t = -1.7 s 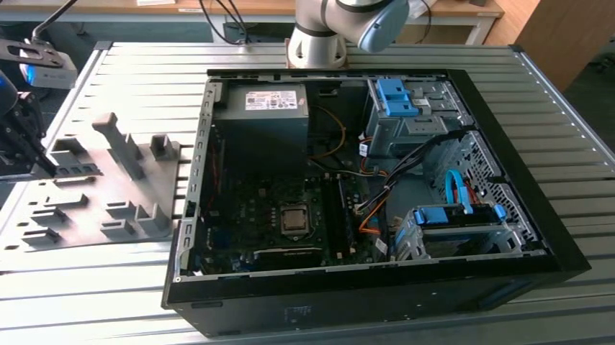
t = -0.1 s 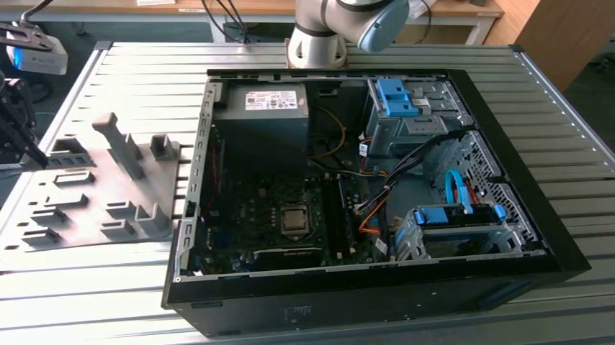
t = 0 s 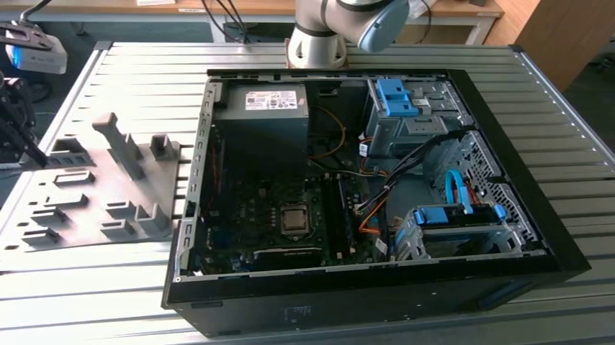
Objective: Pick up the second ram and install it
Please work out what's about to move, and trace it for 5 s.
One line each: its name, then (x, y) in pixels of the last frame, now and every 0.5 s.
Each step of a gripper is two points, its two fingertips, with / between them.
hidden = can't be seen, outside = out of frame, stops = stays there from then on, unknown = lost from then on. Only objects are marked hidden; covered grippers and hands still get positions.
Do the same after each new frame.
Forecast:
blue RAM stick: (39, 162) (37, 159) (34, 156) (30, 153) (24, 148) (16, 142) (11, 135) (8, 129) (4, 123) (1, 117) (12, 116)
gripper: (39, 169)/(38, 172) (36, 167)/(35, 169) (33, 164)/(32, 166) (30, 161)/(29, 163) (24, 155)/(23, 158) (17, 148)/(16, 151) (10, 141)/(8, 143) outside outside outside outside

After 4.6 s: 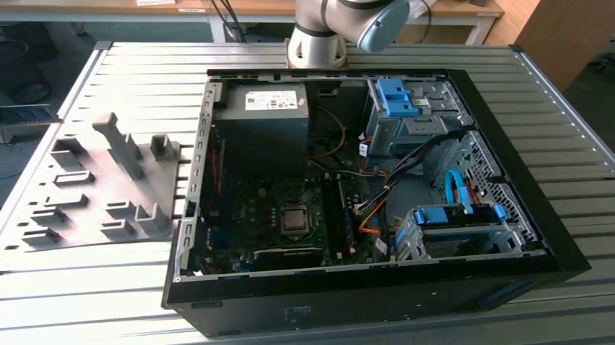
blue RAM stick: (0, 116) (14, 116) (29, 116) (43, 116) (58, 116) (75, 115) (95, 115) (116, 114) (136, 114) (155, 114) (170, 114)
gripper: outside (3, 123)/(2, 126) (25, 122)/(24, 125) (46, 121)/(45, 124) (63, 121)/(62, 123) (78, 120)/(77, 122) (98, 119)/(97, 122) (119, 118)/(118, 121) (139, 118)/(138, 120) (158, 117)/(157, 120) (173, 117)/(172, 119)

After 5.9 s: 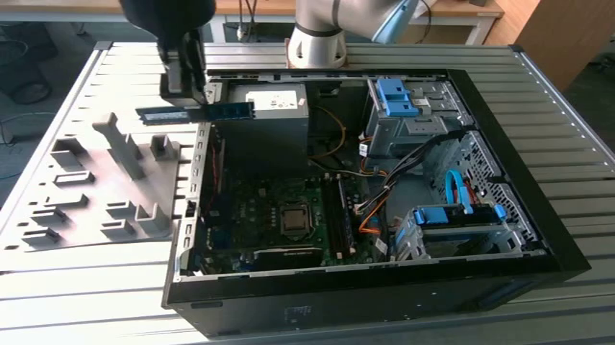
blue RAM stick: (196, 113) (211, 113) (225, 113) (240, 113) (255, 113) (269, 113) (283, 113) (298, 113) (311, 113) (324, 114) (335, 115)
gripper: (198, 116)/(198, 119) (213, 116)/(213, 118) (227, 115)/(227, 118) (240, 115)/(240, 117) (254, 115)/(255, 117) (271, 114)/(272, 116) (286, 114)/(287, 116) (299, 113)/(300, 116) (312, 113)/(313, 115) (326, 113)/(327, 115) (337, 114)/(337, 116)

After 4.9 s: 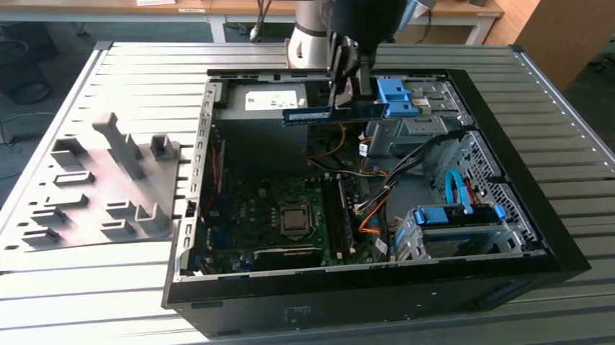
blue RAM stick: (334, 115) (335, 116) (336, 118) (336, 122) (334, 131) (334, 140) (333, 144) (333, 147) (333, 149) stops
gripper: (336, 114)/(336, 116) (337, 114)/(337, 117) (337, 116)/(337, 118) (337, 121)/(338, 124) (338, 130)/(339, 133) (339, 139)/(339, 141) (339, 144)/(339, 146) (339, 146)/(339, 149) (339, 149)/(339, 151) stops

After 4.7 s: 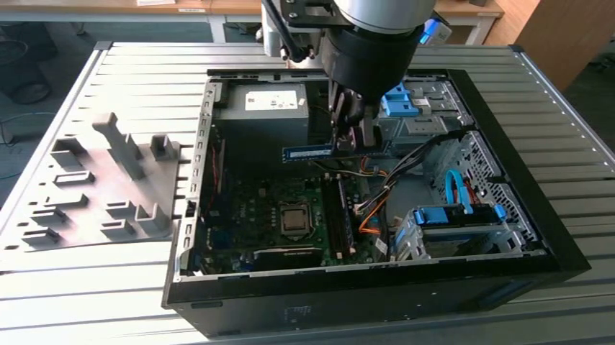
blue RAM stick: (332, 151) (332, 153) (332, 154) (332, 155) (332, 156) (332, 158) (332, 160) (331, 162) (331, 164) stops
gripper: (339, 151)/(339, 153) (338, 152)/(339, 154) (338, 153)/(339, 156) (338, 154)/(339, 157) (338, 155)/(339, 158) (338, 157)/(339, 159) (338, 159)/(339, 161) (338, 160)/(338, 163) (338, 162)/(338, 164) (338, 164)/(338, 167) (337, 169)/(338, 171)

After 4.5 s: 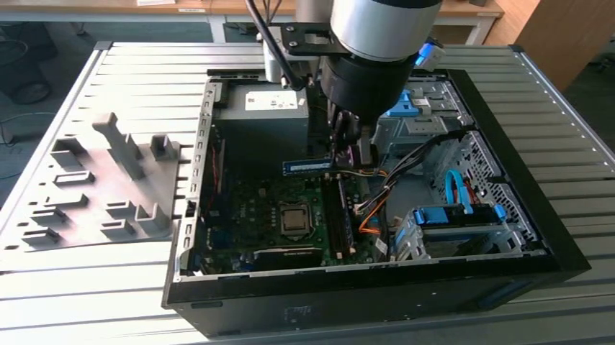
blue RAM stick: (331, 166) (329, 168) (327, 170) (325, 173) (325, 174) (325, 175) (324, 176) (323, 177) (322, 179) stops
gripper: (338, 164)/(338, 167) (337, 169)/(338, 171) (334, 172)/(334, 175) (332, 174)/(333, 176) (332, 174)/(332, 177) (332, 175)/(332, 177) (332, 176)/(332, 178) (331, 177)/(331, 179) stops

